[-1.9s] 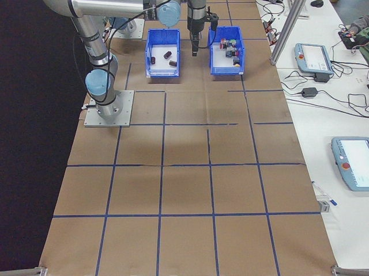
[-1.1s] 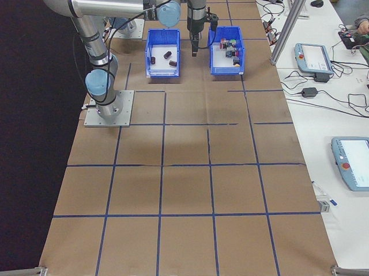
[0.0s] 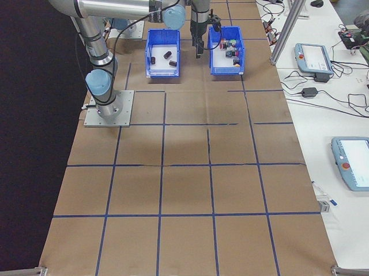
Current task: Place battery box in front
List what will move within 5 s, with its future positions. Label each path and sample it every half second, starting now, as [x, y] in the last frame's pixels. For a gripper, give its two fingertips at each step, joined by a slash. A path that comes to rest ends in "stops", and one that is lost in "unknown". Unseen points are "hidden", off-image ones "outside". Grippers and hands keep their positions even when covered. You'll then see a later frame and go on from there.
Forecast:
blue bin with dark cylindrical batteries: [163, 53] [163, 53] [163, 53] [163, 53] [163, 53] [163, 53] [163, 53] [163, 53] [167, 51] [174, 46] [181, 41]
blue bin with colored push buttons: [227, 51] [227, 51] [227, 51] [227, 51] [227, 51] [227, 51] [227, 51] [227, 51] [230, 53] [236, 58] [242, 63]
robot's left gripper: outside [167, 0]/[175, 5] [158, 11]/[169, 15] [148, 27]/[161, 29] [143, 38]/[156, 38] [142, 40]/[155, 40] [144, 44]/[157, 44] [148, 49]/[154, 49] [151, 49]/[151, 49] [157, 44]/[157, 44] [166, 37]/[166, 37]
robot's right gripper: [194, 46]/[198, 58] [196, 47]/[203, 58] [210, 41]/[223, 49] [219, 30]/[233, 34] [214, 28]/[228, 29] [205, 35]/[219, 36] [200, 41]/[213, 43] [206, 45]/[211, 46] [210, 44]/[211, 44] [214, 42]/[215, 42] [223, 52]/[224, 52]

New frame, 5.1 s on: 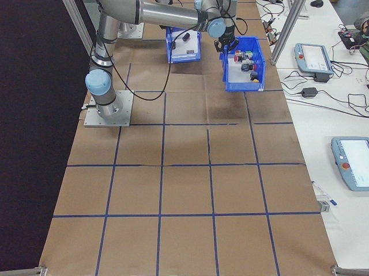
blue bin with dark cylindrical batteries: [183, 39] [202, 31] [214, 36] [226, 43] [228, 47] [228, 51] [229, 55] stops
blue bin with colored push buttons: [243, 64] [244, 79] [231, 87] [217, 94] [205, 93] [194, 91] [183, 88] [179, 81] [176, 74] [174, 68] [174, 64]
robot's left gripper: [170, 34]/[170, 34] [187, 26]/[187, 26] [202, 30]/[202, 30] [211, 41]/[211, 41] [214, 49]/[218, 49] [214, 50]/[217, 50] [210, 49]/[219, 47] [208, 46]/[222, 44] [205, 36]/[219, 36] [206, 12]/[218, 16] outside/[214, 5]
robot's right gripper: [225, 56]/[226, 56] [225, 71]/[226, 71] [214, 83]/[215, 83] [198, 86]/[198, 86] [182, 86]/[182, 86] [170, 82]/[171, 82] [166, 77]/[167, 77] [163, 68]/[164, 68] [159, 62]/[160, 62] [158, 58]/[159, 58] [159, 54]/[160, 54]

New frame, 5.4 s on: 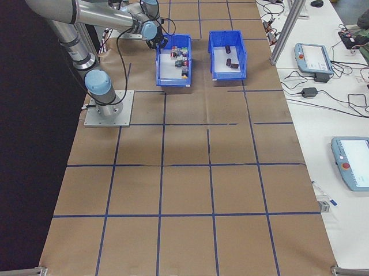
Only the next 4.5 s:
robot's right gripper: [157, 53]/[162, 53] [152, 53]/[166, 52] [153, 47]/[167, 47] [159, 44]/[174, 48] [172, 44]/[185, 51] [186, 43]/[195, 54] [199, 42]/[201, 54] [204, 46]/[202, 57] [200, 44]/[197, 55] [198, 43]/[195, 55]

